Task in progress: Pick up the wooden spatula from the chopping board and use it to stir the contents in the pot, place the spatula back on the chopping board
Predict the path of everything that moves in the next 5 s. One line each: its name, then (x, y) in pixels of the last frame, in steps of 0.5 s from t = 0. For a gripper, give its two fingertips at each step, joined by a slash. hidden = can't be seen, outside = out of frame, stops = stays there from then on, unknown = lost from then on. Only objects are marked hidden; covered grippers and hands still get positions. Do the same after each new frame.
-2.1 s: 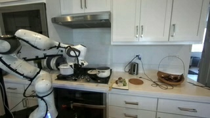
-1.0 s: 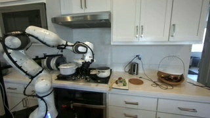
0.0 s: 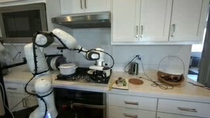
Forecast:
gripper: (103, 82)/(96, 81) (107, 84)/(99, 82) (108, 86)/(101, 84) (109, 86)/(102, 85) (111, 87)/(104, 86) (113, 88)/(106, 87) (114, 90)/(106, 89) (112, 91)/(107, 90) (111, 91)/(108, 90) (111, 90)/(108, 90) (111, 89)/(109, 89)

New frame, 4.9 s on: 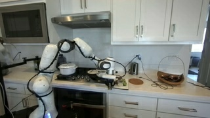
wooden spatula: (112, 84) (113, 81) (114, 78) (114, 75) (113, 71) (107, 68) (103, 66) (102, 66) (102, 65) (100, 62) (99, 61)
gripper: (111, 89)/(109, 89) (112, 86)/(110, 85) (113, 83)/(111, 83) (114, 80)/(112, 80) (113, 74)/(111, 75) (107, 71)/(105, 71) (101, 68)/(99, 68) (101, 68)/(99, 68) (101, 67)/(99, 68) (98, 62)/(96, 63) (99, 60)/(96, 61)

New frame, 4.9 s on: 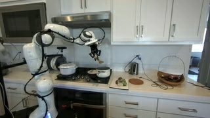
wooden spatula: (99, 60) (100, 62) (100, 63) (101, 64) (101, 65) (101, 66) (102, 67) (104, 68) (105, 66) (104, 64) (103, 63)
gripper: (98, 60)/(96, 61) (100, 61)/(98, 62) (101, 62)/(99, 63) (102, 62)/(100, 63) (102, 63)/(100, 64) (103, 65)/(100, 65) (103, 65)/(101, 66) (105, 65)/(103, 66) (107, 65)/(105, 65) (106, 62)/(104, 63) (105, 60)/(103, 60)

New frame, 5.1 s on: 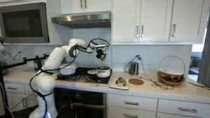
wooden spatula: (102, 63) (101, 65) (102, 66) (103, 67) (104, 67) (105, 67) (105, 66) (104, 64) (102, 63) stops
gripper: (104, 60)/(102, 60) (103, 62)/(101, 62) (104, 64)/(102, 64) (104, 64)/(103, 64) (105, 65)/(103, 65) (106, 64)/(104, 65) (107, 63)/(105, 64) (106, 61)/(104, 61) (104, 60)/(102, 60) stops

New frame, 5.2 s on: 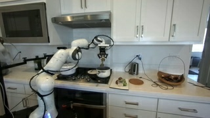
wooden spatula: (103, 62) (107, 61) (110, 59) (109, 59) (109, 60) (110, 63) (110, 67) (110, 70) (108, 73) (108, 75) (109, 76)
gripper: (104, 61)/(102, 61) (107, 62)/(105, 62) (110, 61)/(108, 62) (107, 61)/(105, 61) (107, 62)/(105, 62) (109, 65)/(107, 65) (110, 68)/(107, 68) (109, 72)/(107, 72) (107, 76)/(105, 75) (106, 78)/(104, 77) (108, 80)/(105, 80)

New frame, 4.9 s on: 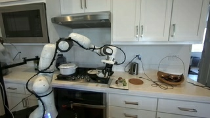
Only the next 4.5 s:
wooden spatula: (109, 76) (110, 78) (110, 79) (109, 80) (109, 82) (110, 83) (111, 84) (110, 85) (110, 85) (109, 86)
gripper: (107, 80)/(105, 79) (109, 82)/(107, 81) (109, 83)/(107, 82) (108, 84)/(105, 84) (108, 85)/(106, 85) (109, 86)/(107, 86) (110, 87)/(107, 87) (109, 88)/(107, 87) (109, 88)/(106, 88) (110, 88)/(105, 87)

